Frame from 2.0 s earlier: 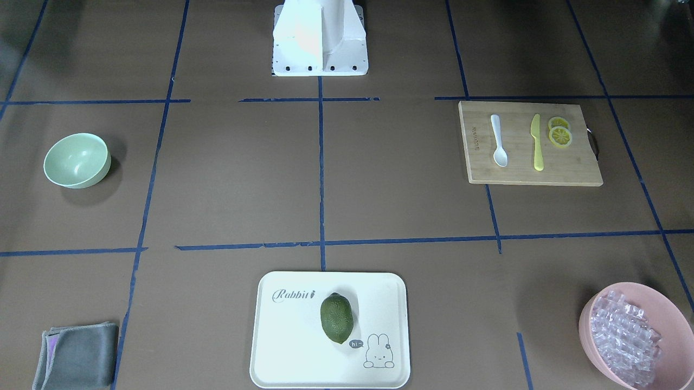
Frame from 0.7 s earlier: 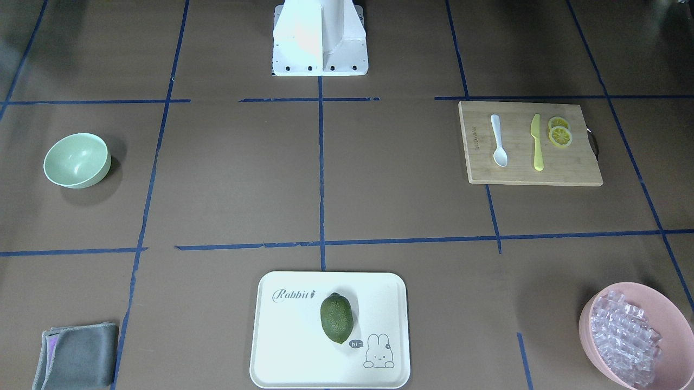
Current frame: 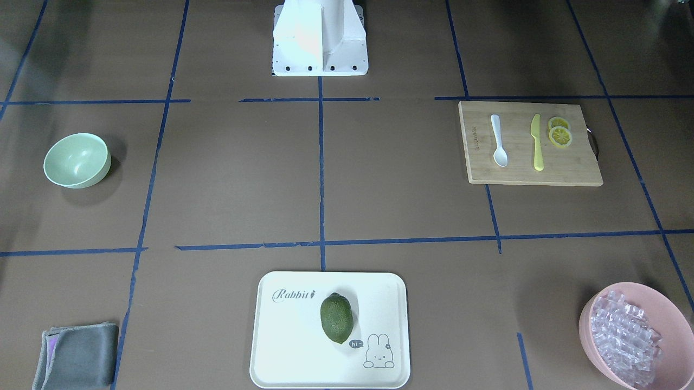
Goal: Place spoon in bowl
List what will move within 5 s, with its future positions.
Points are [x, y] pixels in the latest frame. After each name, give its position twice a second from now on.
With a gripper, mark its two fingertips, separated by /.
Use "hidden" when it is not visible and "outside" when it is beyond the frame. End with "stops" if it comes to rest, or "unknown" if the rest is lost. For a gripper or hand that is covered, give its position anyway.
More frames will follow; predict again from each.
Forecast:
mint green bowl: [77, 160] [77, 160] [77, 160] [86, 158] [132, 148] [181, 142] [236, 146] [291, 150] [322, 154] stops
robot's left gripper: outside outside outside outside outside outside outside outside outside outside/[671, 137] [608, 147]/[571, 148]
robot's right gripper: outside [50, 154]/[14, 159] [66, 158]/[32, 162] [63, 164]/[47, 166] [70, 158]/[68, 159] [179, 145]/[178, 145] [281, 140]/[279, 140] [298, 149]/[296, 149] [302, 150]/[293, 149] [293, 140]/[259, 137] [214, 143]/[177, 140]

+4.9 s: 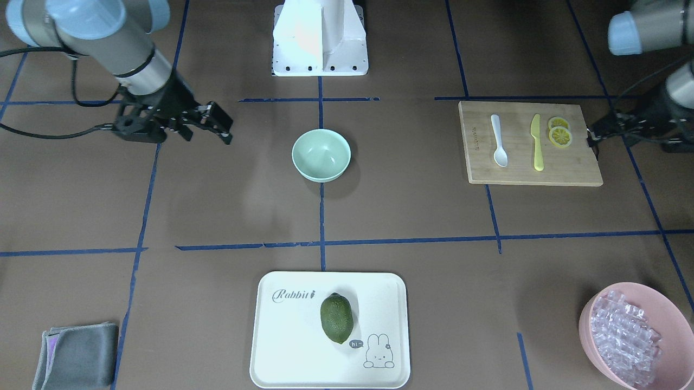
white plastic spoon: [499, 142] [499, 142] [499, 142] [499, 142] [499, 142] [498, 142] [497, 142] [489, 141] [454, 141] [386, 141] [340, 142]
robot's left gripper: [628, 144]/[592, 144] [559, 151]/[524, 151] [519, 150]/[487, 146] [508, 149]/[479, 144] [511, 149]/[483, 144] [510, 149]/[485, 145] [502, 149]/[492, 147] [498, 148]/[492, 147] [459, 147]/[453, 146] [387, 143]/[381, 141] [337, 143]/[331, 142]
robot's right gripper: [230, 141]/[194, 138] [178, 149]/[140, 147] [174, 151]/[136, 149] [175, 151]/[136, 150] [174, 151]/[136, 150] [174, 151]/[136, 149] [175, 150]/[136, 149] [175, 150]/[136, 148] [170, 151]/[132, 149] [160, 154]/[122, 151] [160, 155]/[121, 152]

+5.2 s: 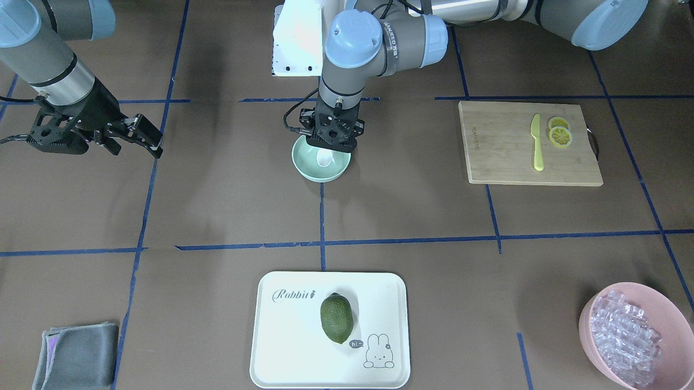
robot's left gripper: [329, 146]/[323, 145] [321, 155]/[315, 153] [327, 156]/[308, 153] [386, 168]/[348, 162] [526, 185]/[486, 176] [691, 182]/[643, 171] outside outside outside outside outside
robot's right gripper: [160, 155]/[121, 152] [159, 155]/[121, 152] [160, 155]/[121, 152] [138, 157]/[98, 155] [46, 158]/[1, 162] outside outside stops

